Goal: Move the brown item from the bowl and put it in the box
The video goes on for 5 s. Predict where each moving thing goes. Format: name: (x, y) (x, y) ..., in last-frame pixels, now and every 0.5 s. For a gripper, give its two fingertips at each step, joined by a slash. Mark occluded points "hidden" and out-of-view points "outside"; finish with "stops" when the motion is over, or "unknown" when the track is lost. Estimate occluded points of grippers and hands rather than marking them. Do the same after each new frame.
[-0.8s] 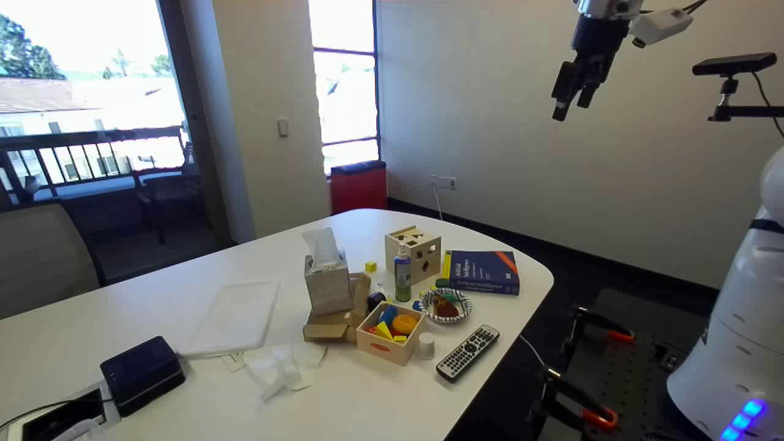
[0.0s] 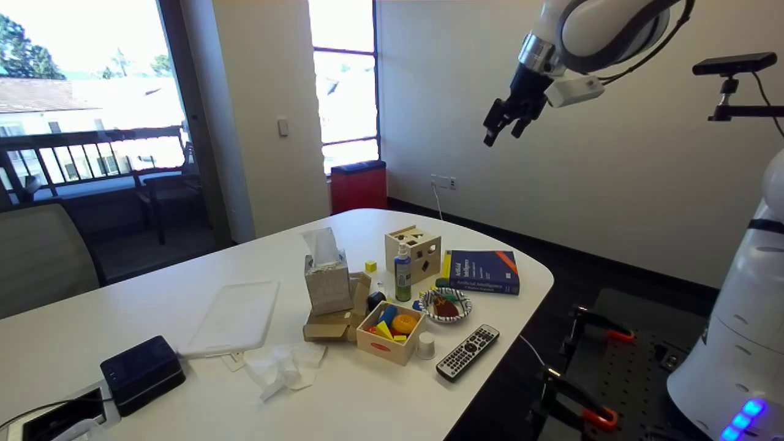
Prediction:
gripper: (514, 134)/(490, 142) (484, 202)/(460, 210) (462, 245)/(439, 254) (453, 283)/(431, 293) (455, 293)/(432, 303) (453, 299)/(430, 308) (456, 297)/(433, 307) (458, 301)/(434, 311) (459, 305)/(435, 315) stops

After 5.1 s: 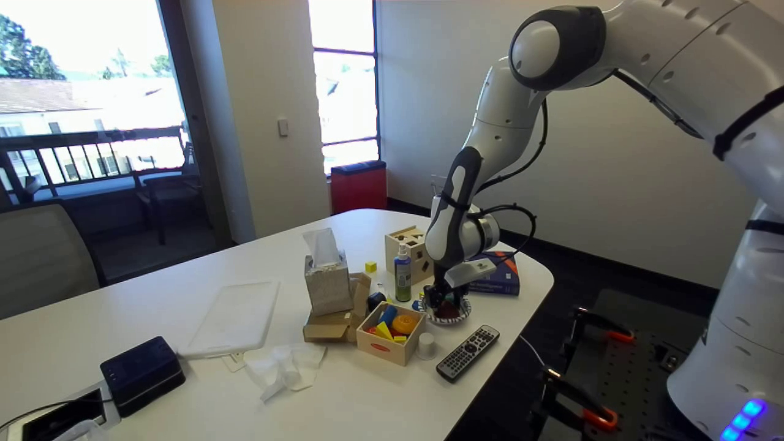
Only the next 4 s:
brown toy food piece: (447, 310) (436, 291) (418, 291) (407, 311) (405, 321) stops
gripper: (455, 308)/(439, 315) (446, 287)/(429, 293) (422, 287)/(406, 294) (408, 305)/(392, 314) (413, 317)/(398, 326) (412, 317)/(397, 326) (407, 316)/(392, 325) (411, 298)/(390, 311) (417, 261)/(396, 272)

